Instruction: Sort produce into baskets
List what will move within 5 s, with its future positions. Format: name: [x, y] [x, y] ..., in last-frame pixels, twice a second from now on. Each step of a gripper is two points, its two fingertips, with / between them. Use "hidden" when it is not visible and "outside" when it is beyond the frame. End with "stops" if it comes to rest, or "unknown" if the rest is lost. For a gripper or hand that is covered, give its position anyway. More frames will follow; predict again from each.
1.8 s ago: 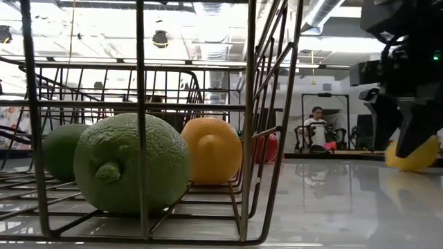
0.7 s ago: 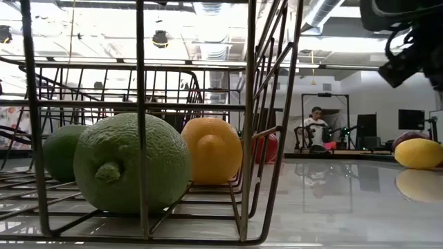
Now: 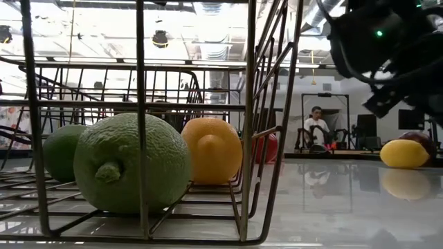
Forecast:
yellow lemon: [404, 154] [405, 154] [406, 154] [399, 154] [395, 154] [390, 153] [363, 153] [350, 153] [344, 153] stops
bright red apple: hidden hidden hidden hidden [426, 151] hidden [442, 149] [442, 149] [437, 150] [432, 151] [439, 150]
robot's left gripper: [165, 4]/outside [162, 8]/[162, 0] [162, 8]/[162, 0] [161, 10]/[160, 2] [159, 12]/[158, 5] stops
robot's right gripper: outside outside outside/[439, 125] [393, 152]/[390, 138] [402, 152]/[383, 140] [425, 167]/[402, 153] [390, 162]/[379, 154] [373, 154]/[369, 150] [380, 162]/[362, 149] [345, 144]/[350, 140] [322, 148]/[335, 141]

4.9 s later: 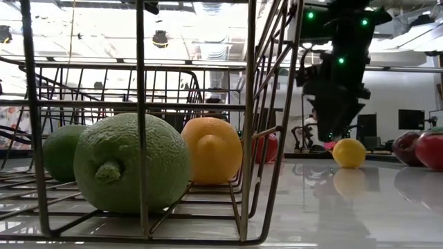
yellow lemon: [349, 153] [343, 153] [349, 153] [355, 154] [310, 90] [277, 43] hidden [167, 42] [84, 149] stops
dark green lime: [73, 153] [73, 153] [73, 153] [73, 153] [73, 153] [73, 153] [73, 153] [61, 153] [30, 152] stops
robot's left gripper: [158, 13]/[157, 6] [157, 14]/[156, 7] [154, 17]/[153, 10] [154, 16]/[153, 10] [159, 12]/[159, 6] [164, 6]/outside outside outside [168, 1]/outside [167, 2]/outside [163, 7]/[164, 0]
robot's right gripper: [320, 141]/[336, 136] [327, 144]/[324, 136] [343, 165]/[335, 155] [345, 167]/[339, 158] [303, 121]/[301, 120] outside/[233, 12] outside outside/[183, 9] [255, 82]/[260, 87] [274, 129]/[281, 125] [269, 160]/[274, 156]

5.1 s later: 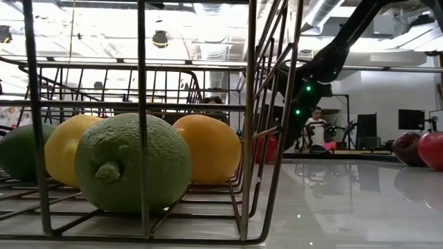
orange carrot: hidden hidden [242, 38] [250, 15] [207, 12] hidden hidden hidden hidden hidden hidden
robot's left gripper: [163, 7]/[163, 1] [163, 8]/[163, 1] [162, 8]/[163, 2] [163, 8]/[164, 1] [163, 8]/[165, 0] [166, 3]/outside stops
robot's right gripper: [269, 163]/[273, 158] [266, 156]/[269, 153] [262, 91]/[264, 94] outside/[252, 8] outside/[216, 7] [169, 48]/[177, 61] [227, 70]/[233, 75] [238, 115]/[249, 117] [219, 138]/[230, 139] [221, 156]/[232, 154] [234, 157]/[239, 155]

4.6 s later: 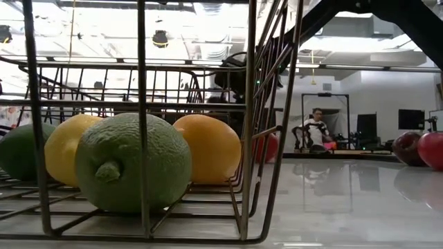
yellow lemon: [82, 151] [82, 151] [82, 151] [82, 151] [82, 151] [78, 151] [62, 150] [59, 151] stops
dark green lime: [29, 152] [29, 152] [29, 152] [29, 152] [29, 152] [27, 152] [17, 151] stops
green lime with stem: [133, 163] [133, 163] [133, 163] [133, 163] [133, 163] [129, 163] [111, 161] [106, 162] stops
orange-yellow lemon: [206, 149] [206, 149] [206, 149] [206, 149] [206, 149] [201, 149] [185, 149] stops
bronze wire basket: [132, 124] [132, 124] [132, 124] [132, 124] [132, 124] [127, 124] [110, 122] [107, 122] stops
red tomato: [262, 147] [270, 147] [260, 147] [258, 147] [266, 147] [261, 146] [255, 146] stops
robot's left gripper: [167, 3]/outside [166, 3]/outside [166, 4]/outside [165, 3]/outside [165, 5]/outside [163, 8]/[166, 0] [162, 7]/[168, 1] [158, 34]/[165, 31] [162, 100]/[172, 97] [159, 122]/[168, 121] [142, 112]/[142, 116]
robot's right gripper: [224, 158]/[234, 155] [236, 148]/[241, 147] [196, 65]/[202, 69] [169, 73]/[177, 81] [215, 100]/[218, 103] [231, 119]/[230, 120] [220, 128]/[218, 128] [234, 110]/[233, 112] [227, 93]/[228, 98] [227, 92]/[228, 96] [225, 90]/[227, 94]

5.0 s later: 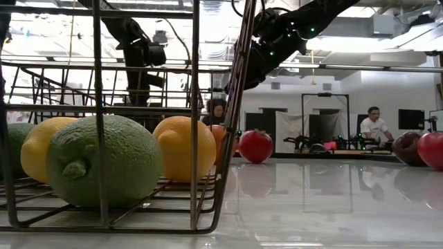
yellow lemon: [57, 151] [57, 151] [57, 151] [57, 151] [52, 151] [43, 150] [41, 150] [38, 150] stops
dark green lime: [17, 151] [17, 151] [17, 151] [17, 151] [13, 151] [7, 151] [6, 151] stops
green lime with stem: [105, 162] [105, 162] [105, 162] [105, 162] [100, 163] [91, 164] [88, 164] [84, 165] stops
robot's left gripper: [142, 112]/[142, 116] [146, 117]/[147, 119] [156, 121]/[158, 121] [162, 118]/[167, 118] [175, 113]/[179, 112] [175, 119]/[178, 119] [167, 88]/[171, 88] [143, 86]/[148, 84] [107, 100]/[114, 102] [114, 85]/[118, 82] [83, 75]/[85, 68]
robot's right gripper: [225, 90]/[227, 94] [232, 91]/[232, 96] [235, 93]/[235, 98] [237, 110]/[238, 113] [236, 106]/[237, 109] [240, 109]/[241, 113] [237, 107]/[237, 110] [235, 128]/[234, 130] [235, 120]/[234, 124] [236, 118]/[234, 122] [236, 104]/[234, 109]

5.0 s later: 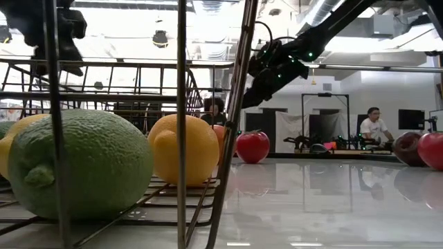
yellow lemon: [36, 150] [36, 150] [36, 150] [36, 150] [36, 150] [36, 150] [36, 150] [54, 151] [85, 152] [126, 153] [175, 154]
dark green lime: [3, 151] [3, 151] [3, 151] [3, 151] [3, 151] [3, 151] [3, 151] [19, 152] [47, 153] [82, 154] [122, 154]
green lime with stem: [81, 165] [81, 165] [81, 165] [81, 165] [81, 165] [81, 165] [81, 165] [98, 168] [127, 172] [188, 173] [271, 173]
orange-yellow lemon: [183, 149] [183, 149] [183, 149] [183, 149] [183, 149] [183, 149] [183, 149] [203, 150] [236, 152] hidden hidden
bronze wire basket: [101, 124] [101, 124] [101, 124] [101, 124] [101, 124] [101, 124] [101, 124] [122, 125] [156, 126] [184, 126] [209, 127]
dark wire basket: [111, 118] [111, 118] [125, 118] [173, 118] [195, 119] [210, 119] stops
red tomato: [253, 147] [253, 147] [253, 147] [253, 147] [255, 147] [271, 147] [272, 147] hidden hidden hidden hidden
round orange: [216, 145] [216, 145] [225, 145] [268, 144] [291, 143] [304, 145] [328, 145] [341, 146] [346, 146] hidden hidden
orange carrot: hidden hidden hidden [204, 154] [219, 154] [235, 154] [235, 154] hidden hidden hidden hidden
robot's left gripper: [83, 75]/[85, 68] [48, 103]/[50, 101] [77, 116]/[78, 115] [121, 130]/[121, 129] [146, 124]/[143, 125] [152, 110]/[149, 113] [41, 70]/[36, 64] outside outside outside outside
robot's right gripper: [236, 104]/[234, 109] [235, 96]/[232, 101] [240, 79]/[237, 84] [245, 75]/[241, 82] [245, 76]/[241, 82] [246, 76]/[242, 83] [246, 77]/[243, 84] [249, 79]/[247, 89] [249, 81]/[248, 90] [252, 83]/[251, 93] [256, 86]/[256, 96]

